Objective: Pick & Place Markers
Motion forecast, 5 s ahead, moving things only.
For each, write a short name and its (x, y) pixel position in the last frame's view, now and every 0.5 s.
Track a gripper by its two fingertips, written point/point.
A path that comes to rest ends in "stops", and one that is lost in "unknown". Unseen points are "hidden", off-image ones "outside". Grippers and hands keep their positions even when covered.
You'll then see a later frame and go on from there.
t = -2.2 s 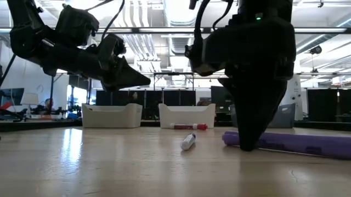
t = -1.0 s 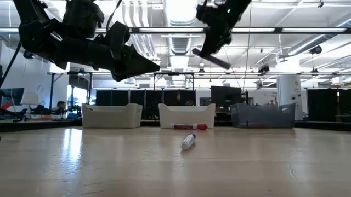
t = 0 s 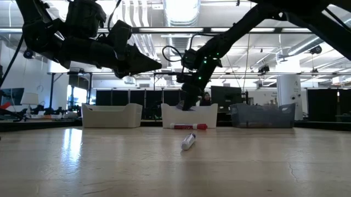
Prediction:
robot's left gripper: (161, 66)/(161, 66) (160, 75)/(160, 75) (163, 86)/(163, 86) (165, 85)/(165, 85) (165, 85)/(165, 85) (165, 85)/(165, 85) (128, 88)/(129, 87) (40, 83)/(37, 76) outside outside outside
robot's right gripper: (183, 110)/(184, 109) (182, 113)/(183, 113) (181, 107)/(182, 107) (188, 82)/(188, 82) (218, 74)/(218, 74) (240, 71)/(241, 71) (245, 72)/(245, 72) stops

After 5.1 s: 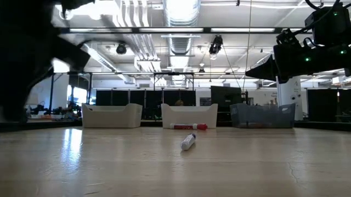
light grey marker: (5, 115) (91, 94) (108, 103) hidden hidden hidden hidden hidden hidden hidden hidden
yellow highlighter: hidden hidden hidden hidden hidden hidden hidden hidden hidden (247, 77) (203, 87)
robot's left gripper: outside (114, 77)/(116, 77) (119, 100)/(121, 101) (118, 104)/(122, 105) (130, 87)/(132, 85) (130, 71)/(130, 71) (135, 72)/(135, 72) (135, 81)/(135, 81) (135, 80)/(135, 80) stops
robot's right gripper: (245, 74)/(245, 74) (245, 74)/(245, 75) (245, 74)/(245, 75) (245, 74)/(245, 74) (240, 69)/(240, 69) (244, 77)/(244, 77) (300, 98)/(301, 99) outside outside (256, 79)/(258, 81) (180, 69)/(181, 69)

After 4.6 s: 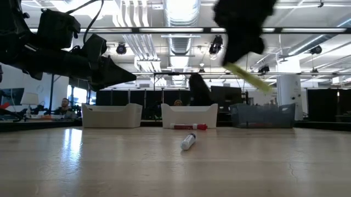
yellow highlighter: (247, 77) (191, 90) hidden hidden hidden hidden hidden hidden hidden hidden hidden
white marker with blue cap: (188, 142) (188, 142) (188, 142) (188, 142) (188, 142) (188, 142) (188, 142) (188, 142) (188, 142) (188, 142) (178, 140)
robot's left gripper: (136, 78)/(136, 78) (135, 78)/(135, 78) (134, 82)/(134, 82) (134, 84)/(134, 84) (146, 82)/(146, 82) (165, 91)/(165, 91) (172, 106)/(172, 106) (165, 108)/(172, 106) (175, 123)/(188, 122) (181, 134)/(197, 131) (177, 145)/(185, 144)
robot's right gripper: (226, 67)/(228, 69) (179, 79)/(181, 79) (181, 106)/(183, 105) (185, 85)/(186, 85) (214, 72)/(214, 72) (235, 72)/(235, 72) (241, 73)/(241, 73) (242, 73)/(242, 73) stops

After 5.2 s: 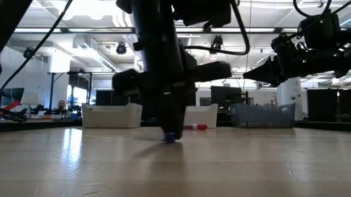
white marker with blue cap: (156, 137) (181, 133) (186, 133) (186, 133) (186, 133) (186, 133) (183, 133) (196, 121) (218, 84) hidden hidden
robot's left gripper: (171, 143)/(175, 143) (172, 76)/(173, 76) (169, 91)/(169, 91) (155, 116)/(155, 116) (149, 118)/(149, 118) (142, 118)/(142, 118) stops
robot's right gripper: (242, 76)/(242, 76) (243, 80)/(243, 80) (244, 81)/(244, 81) (237, 84)/(236, 86) (213, 100)/(207, 104) (195, 120)/(188, 123) (192, 139)/(189, 139) (203, 124)/(201, 124) (219, 84)/(219, 85) (255, 95)/(256, 95) (263, 116)/(265, 115)

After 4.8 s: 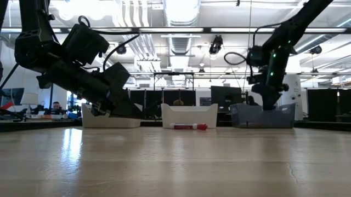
red marker: (189, 126) (189, 126) (189, 126) (189, 126) (189, 126) (189, 124) (189, 117) (188, 89) (187, 78) (185, 74) (176, 74)
robot's left gripper: (143, 117)/(143, 117) (143, 117)/(143, 117) (140, 119)/(140, 119) (147, 106)/(147, 106) (147, 107)/(147, 107) (147, 107)/(147, 107) (148, 104)/(150, 102) (149, 98)/(153, 92) (166, 81)/(168, 71) (169, 72)/(170, 61) (169, 67)/(170, 62)
robot's right gripper: (264, 111)/(265, 111) (262, 107)/(265, 106) (243, 87)/(243, 87) (230, 92)/(231, 93) (202, 114)/(207, 116) (197, 128)/(200, 128) (204, 120)/(205, 120) (211, 94)/(211, 94) (209, 84)/(208, 85) (208, 82)/(207, 82) (206, 79)/(204, 79)

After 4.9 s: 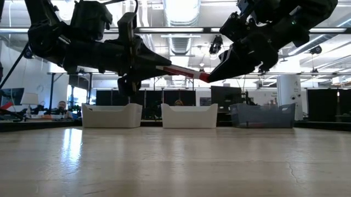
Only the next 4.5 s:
red marker: (184, 72) (144, 82) (116, 97) hidden hidden hidden hidden hidden hidden hidden
robot's left gripper: (170, 69)/(171, 64) (138, 74)/(140, 72) (109, 86)/(112, 85) (105, 98)/(111, 97) (119, 71)/(121, 69) (116, 59)/(116, 59) (104, 53)/(104, 53) (97, 55)/(97, 55) (95, 60)/(95, 60) (94, 62)/(94, 62)
robot's right gripper: (207, 80)/(206, 81) (208, 84)/(207, 83) (207, 83)/(206, 83) (207, 83)/(207, 83) (219, 68)/(219, 68) (262, 60)/(262, 60) (279, 51)/(279, 51) (277, 48)/(277, 48) (271, 54)/(271, 54) (271, 54)/(271, 54)

